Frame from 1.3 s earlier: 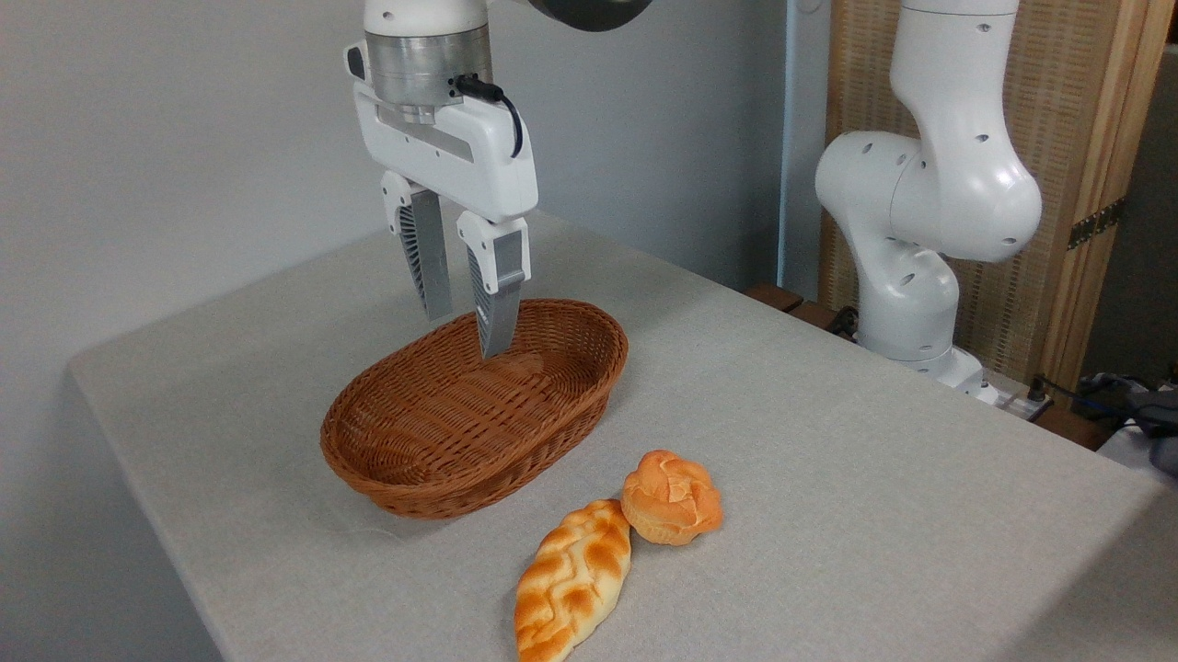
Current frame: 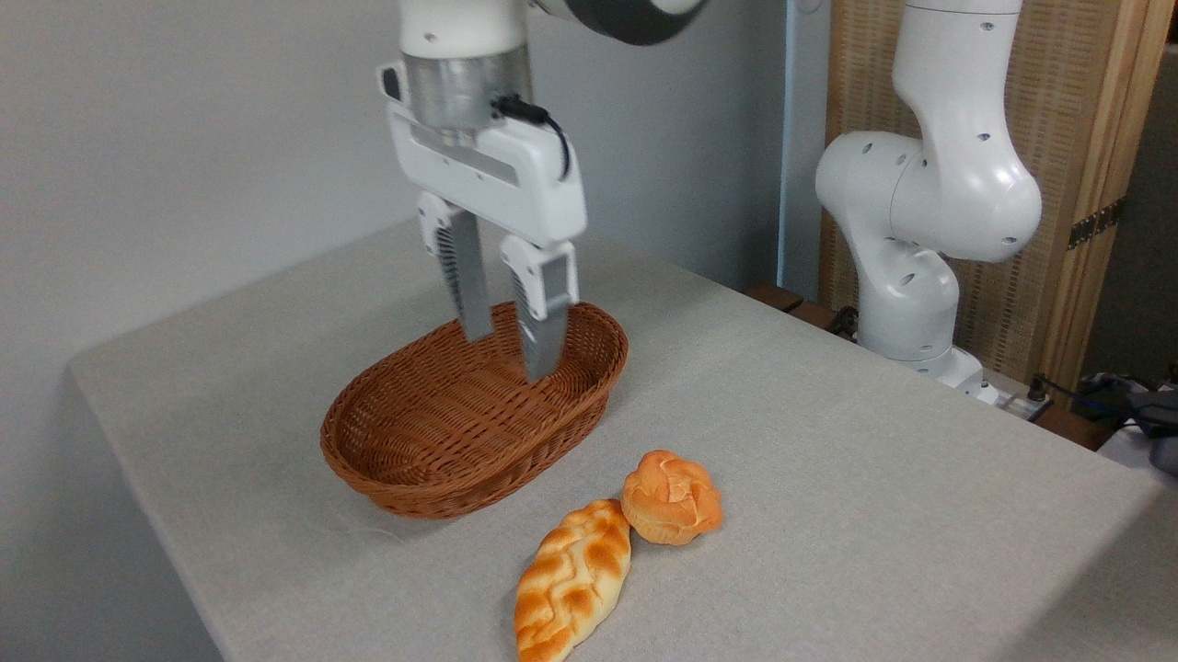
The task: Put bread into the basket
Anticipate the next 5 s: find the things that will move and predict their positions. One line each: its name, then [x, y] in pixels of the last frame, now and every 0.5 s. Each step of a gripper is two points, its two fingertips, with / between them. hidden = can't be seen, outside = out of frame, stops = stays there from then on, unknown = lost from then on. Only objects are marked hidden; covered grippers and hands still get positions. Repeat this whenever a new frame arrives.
round orange muffin bread: [672, 498] [672, 498] [672, 498] [672, 498] [671, 495] [670, 492] [668, 489] [668, 489] [648, 463] [572, 413] [511, 373]
robot gripper: [477, 338]/[539, 379] [560, 381]/[609, 436] [633, 421]/[668, 488] [663, 445]/[681, 516] [664, 452]/[683, 524] [664, 460]/[684, 532] [659, 458]/[679, 530] [666, 480]/[674, 506] [650, 452]/[653, 478] [572, 402]/[581, 426] [508, 362]/[522, 384]

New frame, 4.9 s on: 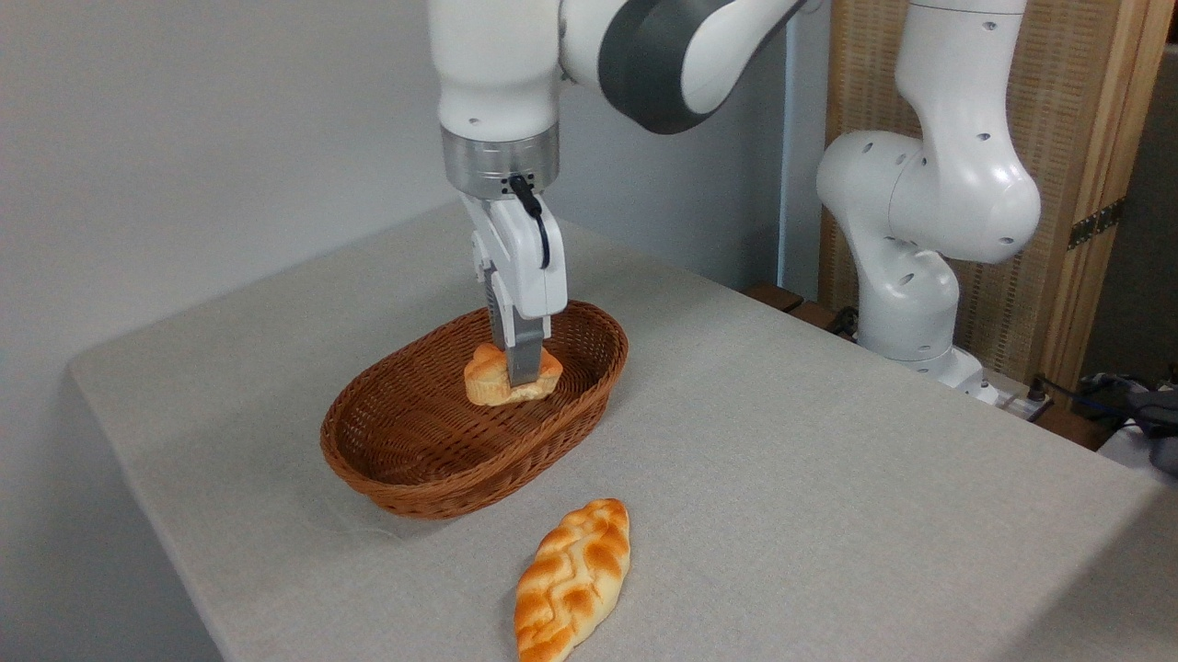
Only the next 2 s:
round orange muffin bread: [512, 373] [506, 371] [492, 400] [472, 446] [469, 447]
robot gripper: [510, 362]/[523, 384] [499, 359]/[519, 381] [487, 348]/[521, 385] [478, 343]/[526, 390] [477, 348]/[528, 393]

